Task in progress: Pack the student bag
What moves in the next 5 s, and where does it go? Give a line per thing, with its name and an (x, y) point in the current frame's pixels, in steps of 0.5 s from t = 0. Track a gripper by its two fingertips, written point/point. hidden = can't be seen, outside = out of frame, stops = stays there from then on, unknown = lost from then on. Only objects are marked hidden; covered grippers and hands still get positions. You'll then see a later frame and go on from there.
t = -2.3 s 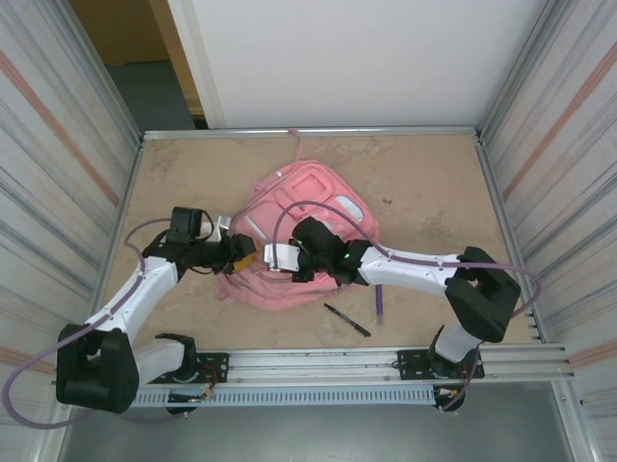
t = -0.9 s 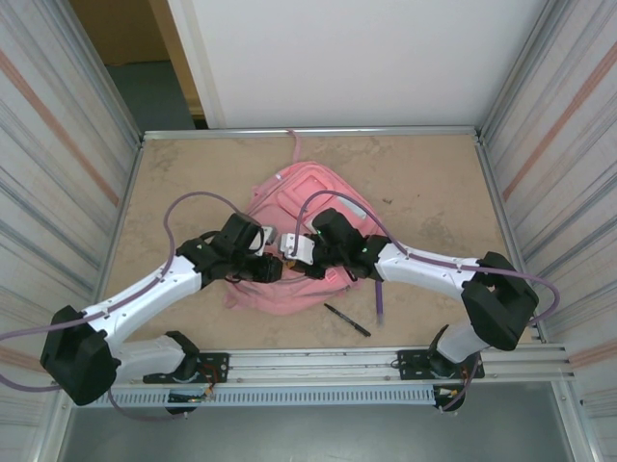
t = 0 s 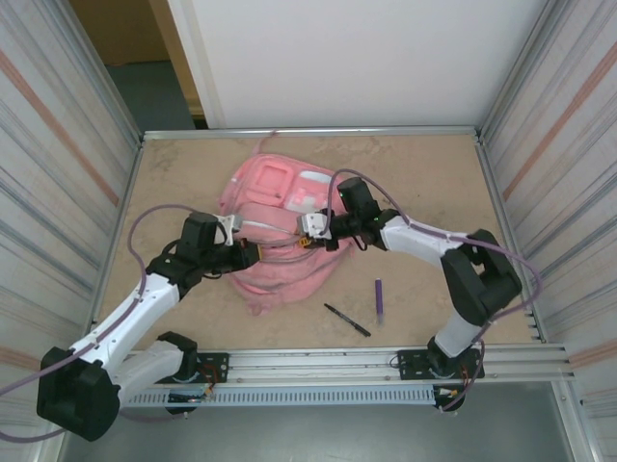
pink backpack: (285, 229) (281, 228) (277, 227) (280, 228) (286, 232) (288, 231) (293, 229) (297, 227) stops
black pen: (348, 320) (348, 320) (348, 320) (354, 323) (366, 327) (367, 327) (367, 327) (367, 327) (367, 327) (367, 327) (360, 329)
robot's left gripper: (263, 252)/(263, 252) (281, 258)/(282, 258) (276, 258)/(276, 258) (262, 261)/(262, 261) (286, 264)/(286, 264) (260, 254)/(260, 254) (230, 249)/(245, 245) (243, 237)/(260, 241) (262, 228)/(278, 242) (281, 243)/(291, 263) (283, 240)/(292, 260)
robot's right gripper: (297, 240)/(296, 233) (296, 246)/(294, 233) (289, 246)/(289, 244) (298, 246)/(297, 231) (287, 256)/(286, 253) (285, 251)/(285, 250) (290, 260)/(286, 244) (308, 243)/(332, 212) (367, 282)/(394, 286) (359, 321)/(379, 320) (353, 328)/(360, 327)

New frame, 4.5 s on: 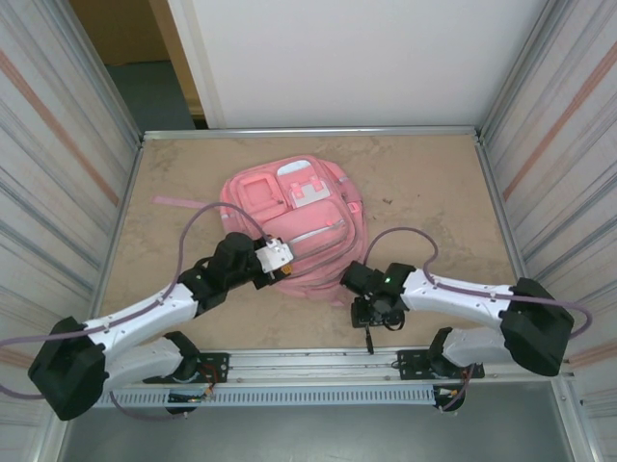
pink backpack: (298, 226) (298, 226) (298, 226) (297, 225) (297, 224) (301, 227) (308, 234) (310, 235) (309, 231) stops
black pen: (367, 327) (360, 330) (358, 321) (358, 305) (358, 289) (345, 281) (332, 250) hidden hidden hidden hidden
robot's left gripper: (281, 243)/(291, 263) (282, 239)/(292, 259) (289, 237)/(298, 257) (298, 239)/(304, 260) (306, 242)/(310, 259) (313, 236)/(314, 238) (313, 230)/(314, 232) (310, 223)/(311, 224) (300, 220)/(301, 222) (300, 227)/(301, 229) (302, 231)/(304, 232)
robot's right gripper: (359, 323)/(378, 322) (353, 328)/(359, 327) (352, 299)/(353, 299) (370, 287)/(371, 287) (359, 282)/(360, 282) (344, 277)/(346, 278) (331, 245)/(332, 247) (316, 226)/(325, 244) (374, 259)/(387, 283) (385, 304)/(397, 322) (380, 306)/(389, 318)

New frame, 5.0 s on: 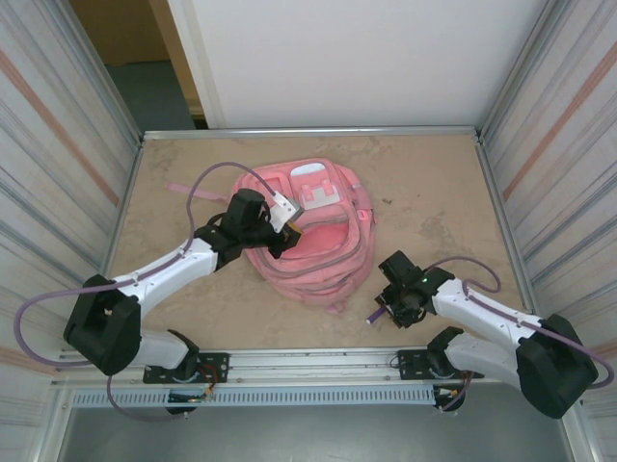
pink backpack: (308, 230) (307, 231) (306, 233) (305, 236) (304, 236) (304, 236) (297, 234) (287, 231) (279, 228) stops
purple marker: (384, 308) (380, 298) (343, 253) (309, 240) hidden hidden hidden hidden hidden hidden hidden
robot's left gripper: (303, 231)/(304, 232) (303, 232)/(304, 233) (304, 229)/(305, 230) (301, 222)/(302, 223) (296, 227)/(304, 234) (252, 236)/(270, 235) (264, 244)/(277, 240) (268, 246)/(269, 245) (262, 254)/(267, 251) (267, 254)/(268, 254) (271, 253)/(271, 253)
robot's right gripper: (380, 307)/(389, 318) (381, 308)/(384, 311) (336, 237)/(338, 241) (309, 225)/(316, 243) (352, 231)/(365, 250) (359, 238)/(380, 251) (342, 241)/(356, 250) (338, 246)/(342, 248) (320, 210)/(329, 213) (311, 246)/(326, 249) (265, 266)/(281, 271)

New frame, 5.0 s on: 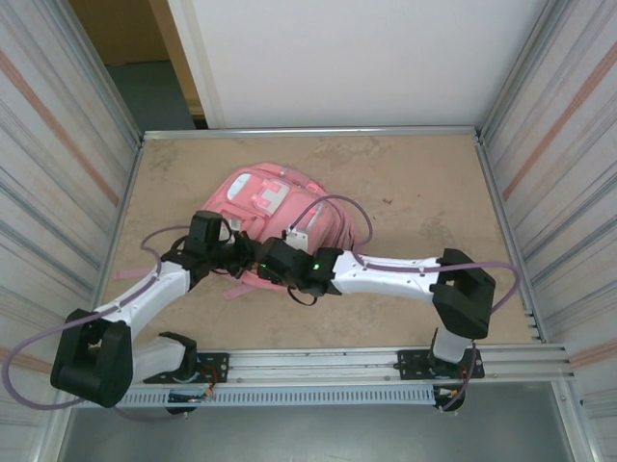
pink backpack: (276, 227) (278, 228) (279, 228) (281, 228) (284, 223) (288, 227) (287, 229) (284, 229) (282, 228) (283, 229) (276, 236)
robot's left gripper: (271, 253)/(271, 252) (271, 252)/(271, 252) (273, 251)/(273, 250) (271, 253)/(271, 252) (268, 244)/(268, 244) (245, 236)/(253, 227) (260, 263)/(267, 256) (261, 262)/(261, 261) (244, 255)/(244, 255) (226, 232)/(234, 215) (230, 267)/(244, 250)
robot's right gripper: (264, 266)/(281, 270) (276, 267)/(288, 272) (287, 267)/(291, 269) (305, 269)/(306, 269) (306, 266)/(306, 266) (275, 273)/(275, 273) (265, 275)/(266, 275) (267, 273)/(268, 273) (321, 251)/(321, 251) (293, 261)/(293, 261) (256, 275)/(256, 275)

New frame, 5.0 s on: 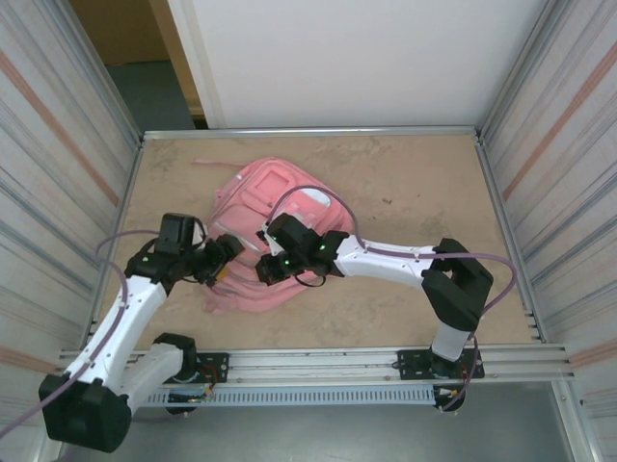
pink backpack: (276, 236) (277, 236) (281, 236) (296, 236) (308, 227) (308, 226) (304, 233) (302, 246) (302, 257) stops
robot's left gripper: (230, 266)/(244, 250) (239, 262)/(239, 261) (251, 257)/(252, 256) (270, 271)/(279, 264) (256, 245)/(269, 236) (239, 245)/(256, 236) (221, 253)/(244, 246) (202, 228)/(237, 228) (183, 225)/(219, 224) (197, 224)/(230, 233) (202, 215)/(233, 224)
robot's right gripper: (256, 275)/(256, 275) (260, 279)/(260, 279) (285, 262)/(286, 262) (340, 244)/(349, 241) (334, 218)/(344, 215) (307, 245)/(313, 244) (297, 260)/(303, 258) (269, 286)/(299, 268) (394, 193)/(433, 196) (418, 238)/(451, 244) (417, 218)/(449, 224)

